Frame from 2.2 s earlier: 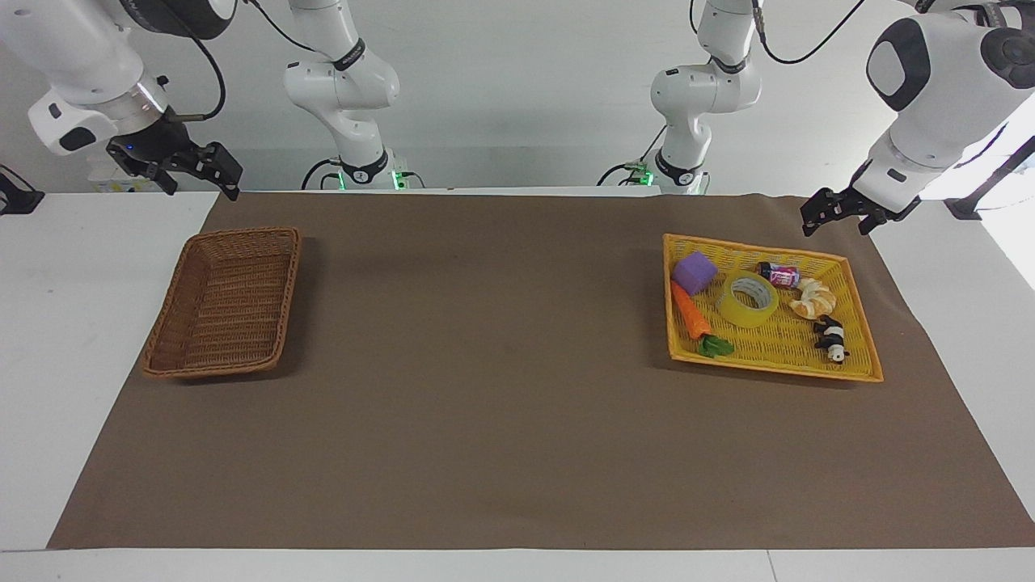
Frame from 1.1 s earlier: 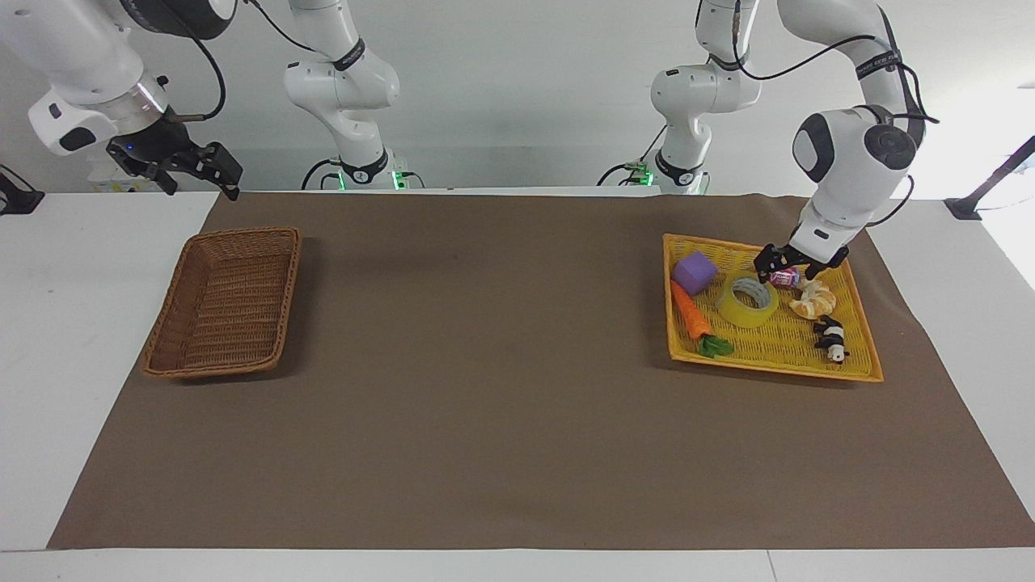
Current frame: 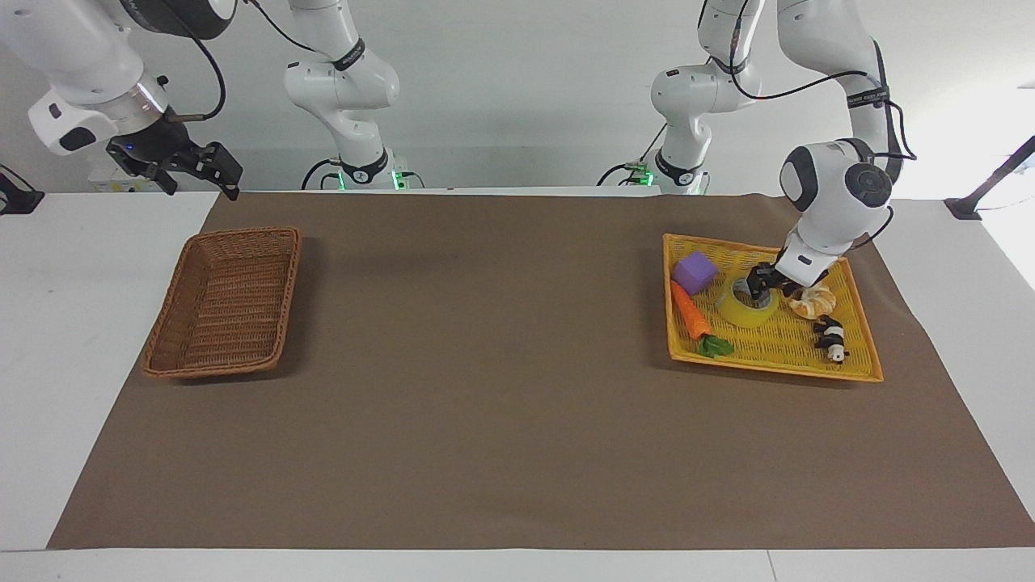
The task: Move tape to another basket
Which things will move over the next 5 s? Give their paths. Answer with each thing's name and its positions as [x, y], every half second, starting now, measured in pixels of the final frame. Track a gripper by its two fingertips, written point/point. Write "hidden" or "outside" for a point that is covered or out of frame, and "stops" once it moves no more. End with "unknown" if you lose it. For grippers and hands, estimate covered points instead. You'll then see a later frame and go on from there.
yellow tape roll: [747, 299] [747, 299] [749, 295] [730, 288] [617, 277] [528, 268] [520, 272] stops
robot's left gripper: [755, 297]/[785, 294] [751, 304]/[776, 301] [760, 305]/[770, 304] [755, 293]/[764, 293] [597, 279]/[607, 277] [541, 277]/[551, 275] [534, 281]/[544, 280] stops
robot's right gripper: [175, 190]/[233, 195] [175, 190]/[233, 195] [175, 189]/[232, 194] [174, 188]/[232, 193] [174, 188]/[232, 193] [186, 184]/[243, 188] [283, 228]/[328, 209] [389, 261]/[416, 238] [447, 291]/[467, 263] [483, 285]/[502, 259] [485, 284]/[503, 259]

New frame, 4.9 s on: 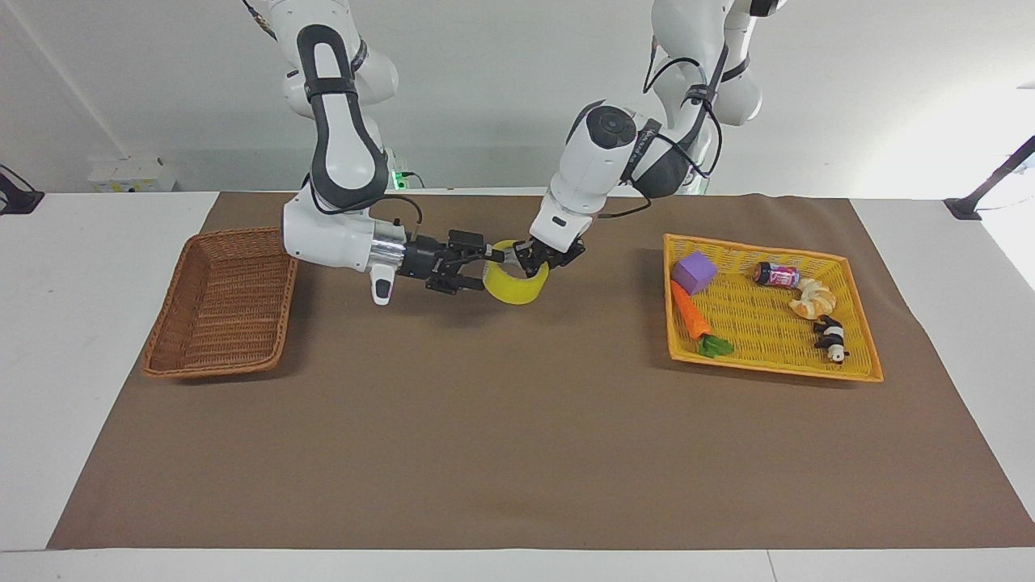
yellow tape roll: [516, 273] [516, 273] [516, 273] [515, 273] [508, 278] [407, 281] [243, 257] [232, 279] [243, 287] [248, 292] [242, 299]
robot's left gripper: [528, 281]/[538, 280] [529, 282]/[539, 280] [529, 282]/[539, 281] [524, 282]/[544, 279] [569, 282]/[610, 272] [688, 313]/[724, 298] [819, 313]/[856, 302] [865, 304]/[899, 291] [850, 303]/[887, 292] [822, 244]/[875, 237] [792, 232]/[849, 228]
robot's right gripper: [484, 284]/[503, 259] [487, 283]/[503, 261] [492, 281]/[503, 265] [492, 279]/[503, 264] [487, 280]/[498, 264] [372, 279]/[380, 264] [220, 254]/[228, 238] [209, 282]/[216, 266] [223, 288]/[229, 272] [228, 289]/[237, 271] [176, 282]/[209, 253]

